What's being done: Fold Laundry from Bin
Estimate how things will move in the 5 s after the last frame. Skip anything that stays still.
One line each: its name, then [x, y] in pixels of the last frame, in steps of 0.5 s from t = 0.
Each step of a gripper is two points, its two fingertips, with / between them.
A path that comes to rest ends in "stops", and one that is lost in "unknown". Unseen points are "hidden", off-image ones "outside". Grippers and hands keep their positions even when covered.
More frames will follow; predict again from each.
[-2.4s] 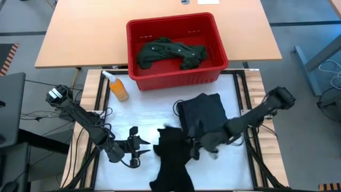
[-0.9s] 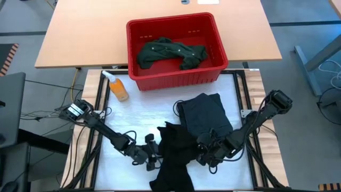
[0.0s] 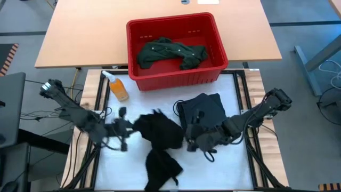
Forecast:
black t-shirt: [161, 146] [141, 145] [137, 144] [137, 144] [137, 144] [137, 143] [143, 139] [157, 131] [170, 122] [166, 129] [159, 137]
robot's left gripper: [144, 128]/[144, 128] [139, 132]/[139, 132] [139, 149]/[139, 149] [136, 133]/[136, 133] [136, 133]/[136, 133] [135, 134]/[135, 134] [126, 133]/[126, 133] [118, 122]/[118, 122] [116, 120]/[116, 120] [110, 155]/[110, 155] [109, 173]/[109, 173]
robot's right gripper: [178, 129]/[181, 120] [156, 138]/[158, 128] [148, 158]/[148, 149] [146, 151]/[149, 145] [143, 150]/[145, 144] [138, 156]/[138, 154] [165, 143]/[165, 142] [203, 102]/[203, 102] [215, 97]/[215, 97] [209, 117]/[209, 117] [197, 137]/[197, 137]

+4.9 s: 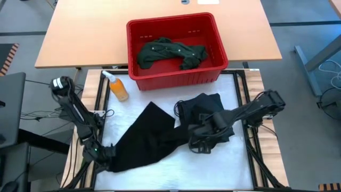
black t-shirt: [159, 137] [159, 137] [160, 137] [160, 137] [159, 137] [159, 137] [159, 137] [159, 137] [155, 127] [154, 119] [155, 115]
robot's left gripper: [110, 172]/[110, 172] [111, 174]/[111, 176] [107, 172]/[107, 176] [114, 156]/[114, 160] [126, 129]/[127, 134] [137, 115]/[140, 123] [145, 104]/[149, 111] [146, 111]/[146, 111] [132, 98]/[132, 98] [103, 92]/[103, 92] [103, 90]/[103, 90]
robot's right gripper: [198, 137]/[198, 136] [191, 117]/[191, 117] [189, 107]/[190, 107] [190, 107]/[190, 107] [189, 109]/[189, 109] [187, 111]/[187, 110] [187, 111]/[187, 111] [187, 114]/[187, 113] [188, 110]/[188, 110] [189, 99]/[189, 99] [195, 80]/[195, 80]

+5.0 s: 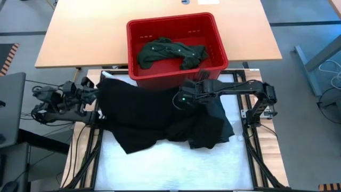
black t-shirt: [155, 115] [158, 113] [161, 125] [170, 149] [170, 151] [163, 146] [159, 153] [161, 134] [163, 125] [164, 130] [166, 134]
robot's left gripper: [103, 90]/[103, 90] [92, 93]/[92, 93] [102, 118]/[102, 118] [99, 155]/[99, 155] [94, 154]/[94, 154] [69, 108]/[69, 108] [62, 158]/[62, 158] [107, 87]/[107, 87] [119, 82]/[119, 82] [139, 126]/[139, 126] [135, 142]/[135, 142]
robot's right gripper: [195, 80]/[195, 80] [199, 69]/[200, 69] [224, 107]/[224, 107] [233, 140]/[233, 139] [251, 137]/[251, 136] [248, 97]/[248, 96] [236, 141]/[236, 140] [209, 72]/[209, 72] [190, 80]/[190, 80] [194, 107]/[194, 107] [191, 133]/[191, 133]

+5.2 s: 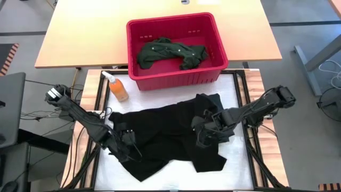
robot's left gripper: [133, 143]/[133, 144] [132, 143]/[133, 149] [140, 173]/[136, 179] [139, 174]/[135, 178] [138, 171]/[138, 171] [133, 158]/[133, 158] [117, 154]/[117, 154] [111, 167]/[111, 167] [110, 166]/[110, 166] [110, 165]/[110, 165] [100, 164]/[100, 164]
robot's right gripper: [194, 132]/[194, 130] [203, 143]/[206, 135] [210, 163]/[213, 155] [215, 172]/[217, 162] [216, 178]/[219, 169] [216, 170]/[217, 166] [216, 163]/[216, 163] [223, 173]/[223, 167] [225, 169]/[224, 162] [220, 171]/[220, 170] [221, 164]/[221, 164]

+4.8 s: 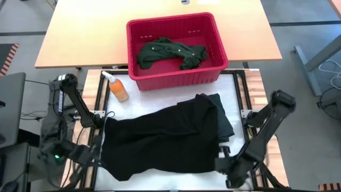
black t-shirt: [163, 140] [159, 127] [156, 113] [155, 110] [159, 121] [159, 139] [158, 135] [157, 128] [154, 125] stops
robot's left gripper: [106, 167]/[106, 167] [95, 151]/[95, 151] [100, 107]/[100, 107] [97, 72]/[97, 72] [90, 129]/[90, 129] [99, 187]/[99, 187] [110, 174]/[110, 174] [109, 149]/[109, 149] [102, 151]/[102, 151] [98, 144]/[98, 144] [98, 141]/[98, 141]
robot's right gripper: [217, 172]/[217, 172] [217, 146]/[217, 146] [223, 95]/[223, 95] [242, 55]/[242, 55] [217, 120]/[217, 120] [227, 166]/[227, 166] [210, 135]/[210, 135] [205, 107]/[205, 107] [209, 98]/[209, 98] [209, 95]/[209, 95] [207, 100]/[208, 97]

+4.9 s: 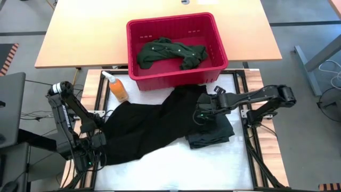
robot's right gripper: [207, 100]/[208, 98] [203, 106]/[207, 101] [199, 121]/[202, 118] [210, 114]/[211, 114] [219, 105]/[219, 105] [217, 118]/[218, 117] [211, 121]/[211, 121] [224, 119]/[224, 119] [203, 130]/[203, 130] [214, 127]/[214, 127] [221, 117]/[221, 117]

